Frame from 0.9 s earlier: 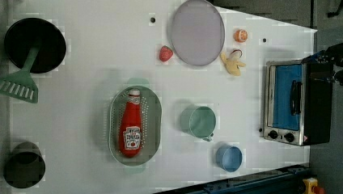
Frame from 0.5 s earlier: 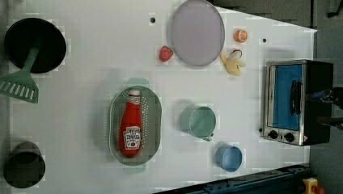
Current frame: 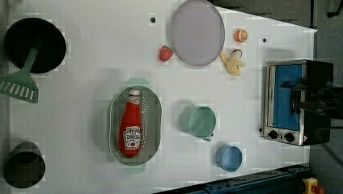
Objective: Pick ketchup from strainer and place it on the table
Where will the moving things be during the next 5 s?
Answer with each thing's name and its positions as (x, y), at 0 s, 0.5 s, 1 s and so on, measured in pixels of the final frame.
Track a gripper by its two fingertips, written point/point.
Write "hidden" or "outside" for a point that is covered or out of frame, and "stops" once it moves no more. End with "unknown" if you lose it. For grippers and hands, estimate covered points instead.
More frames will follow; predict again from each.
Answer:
red ketchup bottle: (131, 126) (131, 126) (131, 126) (131, 126) (130, 126) (130, 127) (133, 129) (142, 120) (174, 94) (232, 72) (251, 70)
robot gripper: (282, 85)/(296, 106) (201, 106)/(211, 116) (148, 132)/(155, 140) (131, 135)/(141, 139) (124, 132)/(137, 134) (121, 134)/(137, 134) (124, 136)/(140, 138) (131, 125)/(148, 128) (163, 97)/(180, 103) (225, 70)/(239, 80) (246, 65)/(259, 76)

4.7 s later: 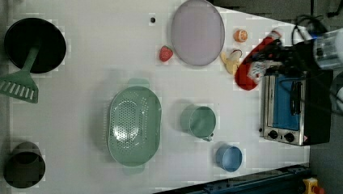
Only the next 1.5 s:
red ketchup bottle: (257, 62) (246, 76) (235, 91) (224, 106)
robot gripper: (252, 58)/(265, 70) (242, 70)/(254, 80) (231, 83)/(243, 89) (221, 95)/(232, 99)

